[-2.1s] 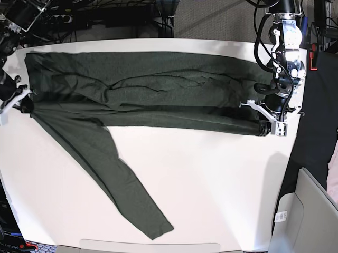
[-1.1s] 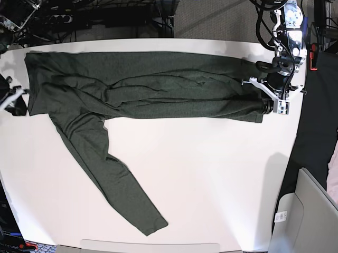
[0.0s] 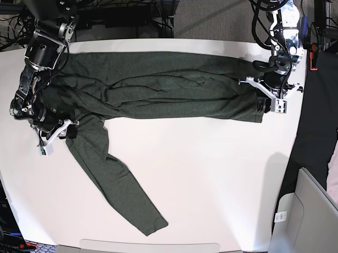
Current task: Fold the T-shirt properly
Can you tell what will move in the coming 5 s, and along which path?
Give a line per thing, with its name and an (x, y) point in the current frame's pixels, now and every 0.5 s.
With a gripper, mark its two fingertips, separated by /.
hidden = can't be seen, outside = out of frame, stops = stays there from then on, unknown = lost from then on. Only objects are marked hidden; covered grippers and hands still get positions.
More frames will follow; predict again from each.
dark green long-sleeved T-shirt: (134, 104) (137, 101) (139, 98) (139, 96) (139, 95) (139, 95) (139, 95) (141, 94) (145, 92) (146, 90) (147, 87)
robot's left gripper: (264, 109)/(260, 109) (264, 107)/(260, 107) (264, 107)/(260, 107) (264, 107)/(260, 107) (264, 107)/(260, 106) (264, 106)/(260, 106) (264, 106)/(260, 106) (264, 106)/(260, 106) (264, 106)/(260, 106) (289, 100)/(285, 101) (296, 97)/(292, 98)
robot's right gripper: (77, 131)/(70, 131) (86, 121)/(85, 121) (96, 76)/(95, 77) (103, 56)/(102, 56) (84, 107)/(73, 113) (98, 151)/(87, 153) (108, 155)/(97, 156) (127, 143)/(121, 144) (150, 131)/(149, 132) (221, 111)/(220, 112) (237, 78)/(237, 80)

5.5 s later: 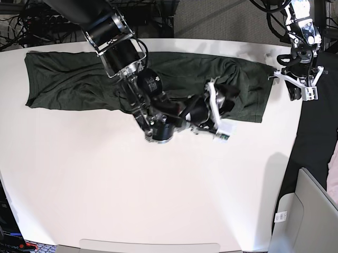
dark green long-sleeved T-shirt: (148, 85) (148, 85) (148, 85) (148, 85) (148, 85) (145, 85) (143, 85) (155, 85) (150, 85) (132, 85) (126, 84)
robot's left gripper: (296, 97)/(292, 97) (291, 88)/(280, 90) (279, 102)/(268, 104) (273, 92)/(259, 95) (263, 93)/(251, 95) (248, 93)/(238, 95) (231, 91)/(228, 91) (265, 95)/(264, 96) (246, 102)/(245, 102) (181, 94)/(180, 93) (152, 97)/(151, 96)
robot's right gripper: (235, 87)/(231, 97) (181, 104)/(174, 113) (140, 103)/(132, 110) (139, 104)/(131, 113) (136, 103)/(128, 111) (136, 100)/(128, 108) (130, 100)/(122, 108) (105, 101)/(96, 108) (105, 100)/(96, 107) (92, 101)/(82, 106) (92, 101)/(83, 107)

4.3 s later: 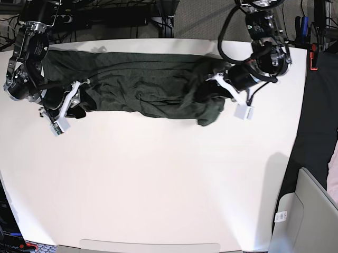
dark green long-sleeved T-shirt: (136, 85) (127, 84) (125, 84) (125, 84) (125, 84) (125, 84) (123, 83) (128, 84) (133, 85) stops
robot's left gripper: (202, 98)/(201, 97) (156, 99)/(155, 98) (151, 98)/(149, 97) (147, 91)/(139, 89) (208, 99)/(200, 98) (206, 88)/(199, 88) (197, 79)/(189, 78) (191, 84)/(189, 84) (207, 87)/(205, 87) stops
robot's right gripper: (96, 103)/(87, 109) (92, 101)/(83, 107) (90, 103)/(81, 109) (90, 103)/(81, 109) (57, 99)/(47, 103) (33, 79)/(23, 82) (30, 77)/(20, 79) (26, 74)/(16, 77) (34, 76)/(18, 79) (65, 79)/(50, 80) (81, 80)/(68, 81)

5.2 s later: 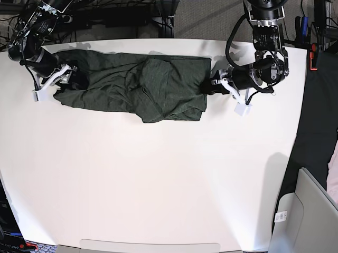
dark green long-sleeved T-shirt: (135, 85) (140, 86) (146, 91) (158, 92) (167, 93) (167, 92) (171, 94) (179, 96) (177, 98) stops
robot's left gripper: (205, 87)/(204, 88) (205, 87)/(204, 88) (196, 85)/(195, 85) (195, 85)/(193, 85) (193, 85)/(192, 85) (194, 85)/(192, 85) (200, 87)/(199, 87) (216, 94)/(215, 94) (209, 92)/(206, 93) (214, 100)/(209, 100) (190, 111)/(184, 111)
robot's right gripper: (89, 81)/(76, 81) (87, 88)/(86, 88) (103, 111)/(102, 111) (152, 116)/(150, 117) (194, 110)/(193, 111) (200, 99)/(194, 104) (175, 120)/(168, 127) (108, 130)/(101, 135) (115, 128)/(107, 132) (112, 125)/(103, 129) (94, 124)/(84, 129)

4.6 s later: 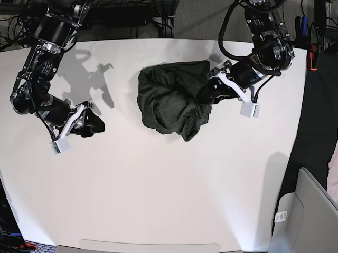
robot's left gripper: (206, 100)/(201, 99) (184, 112)/(177, 112) (183, 107)/(172, 105) (170, 102)/(154, 97) (172, 104)/(153, 99) (184, 105)/(165, 100) (194, 113)/(176, 108) (198, 123)/(180, 119) (181, 113)/(165, 104) (174, 107)/(158, 98) (168, 107)/(153, 97)
robot's right gripper: (105, 124)/(96, 128) (93, 124)/(82, 128) (93, 123)/(82, 127) (94, 123)/(84, 127) (95, 123)/(85, 127) (95, 123)/(85, 127) (98, 123)/(88, 127) (98, 121)/(88, 125) (99, 119)/(89, 123) stops

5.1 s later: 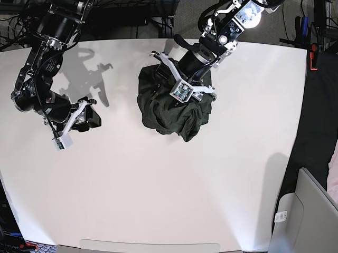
dark green long-sleeved T-shirt: (175, 98) (175, 98) (175, 98) (176, 98) (177, 97) (178, 96) (182, 94) (183, 94) (183, 93) (181, 93) (173, 95)
robot's left gripper: (168, 106)/(153, 96) (167, 106)/(156, 99) (180, 107)/(179, 107) (196, 90)/(195, 90) (197, 77)/(196, 76) (198, 68)/(197, 68) (207, 67)/(206, 66) (236, 88)/(224, 89) (192, 75)/(187, 75) (190, 63)/(186, 62) (203, 84)/(199, 83)
robot's right gripper: (100, 119)/(90, 123) (97, 120)/(87, 123) (94, 119)/(84, 123) (95, 120)/(84, 123) (98, 121)/(88, 124) (109, 127)/(99, 130) (116, 128)/(106, 132) (121, 132)/(111, 137) (170, 155)/(163, 161) (181, 120)/(178, 124) (152, 108)/(149, 112)

